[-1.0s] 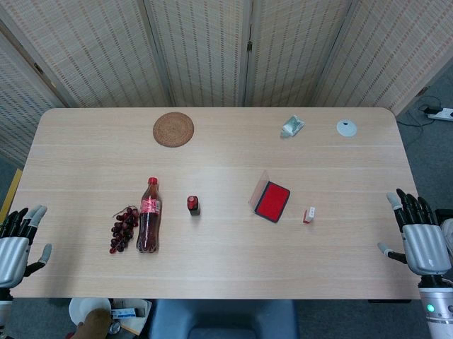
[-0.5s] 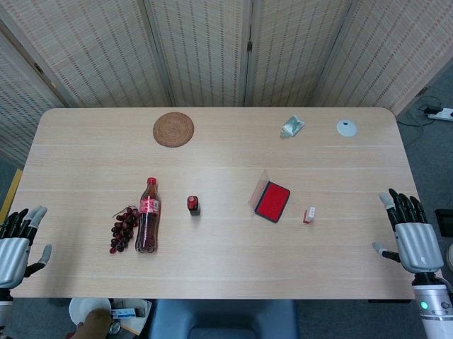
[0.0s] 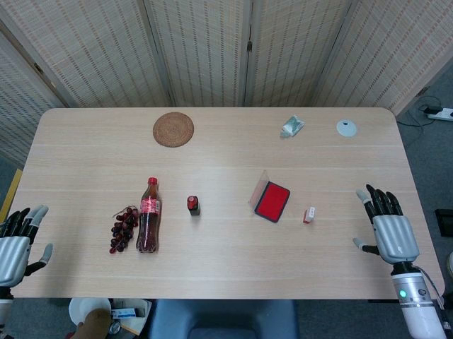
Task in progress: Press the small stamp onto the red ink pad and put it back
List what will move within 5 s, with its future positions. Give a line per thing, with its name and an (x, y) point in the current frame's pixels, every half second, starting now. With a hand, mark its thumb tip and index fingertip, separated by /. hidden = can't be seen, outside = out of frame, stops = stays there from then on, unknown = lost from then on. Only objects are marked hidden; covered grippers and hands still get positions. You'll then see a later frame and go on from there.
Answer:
small red and white stamp: (309, 215) (309, 215) (309, 215) (309, 215) (309, 215) (309, 215) (309, 215) (308, 215) (304, 210) (295, 203) (285, 200)
left robot hand: (50, 244)/(47, 208) (50, 246)/(45, 208) (50, 248)/(46, 209) (49, 249)/(46, 209) (48, 249)/(43, 209) (44, 250)/(38, 209) (41, 249)/(36, 208) (40, 249)/(34, 208) (40, 249)/(33, 208) (40, 248)/(33, 207) (38, 247)/(29, 205)
right robot hand: (355, 239)/(357, 191) (335, 236)/(337, 206) (329, 234)/(332, 206) (324, 229)/(329, 204) (314, 223)/(320, 201) (311, 221)/(315, 202) (310, 220)/(312, 206) (308, 220)/(311, 207) (305, 215)/(308, 202) (296, 208)/(299, 195) (284, 205)/(288, 192)

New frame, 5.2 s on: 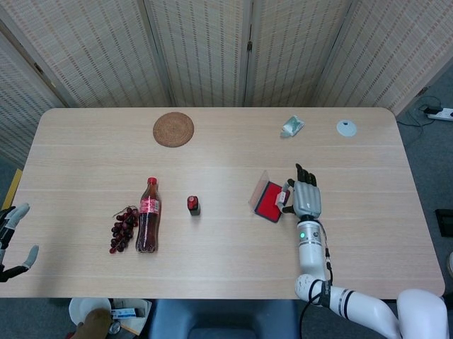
small red and white stamp: (281, 198) (279, 198) (280, 198) (281, 198) (284, 198) (297, 208) (305, 215) stops
right robot hand: (280, 203)/(283, 191) (277, 203)/(281, 190) (278, 203)/(283, 191) (279, 203)/(283, 191) (283, 203)/(287, 191) (297, 213)/(302, 200) (305, 220)/(310, 208) (303, 221)/(307, 209) (304, 221)/(308, 201) (312, 226)/(316, 196) (341, 241)/(344, 202)

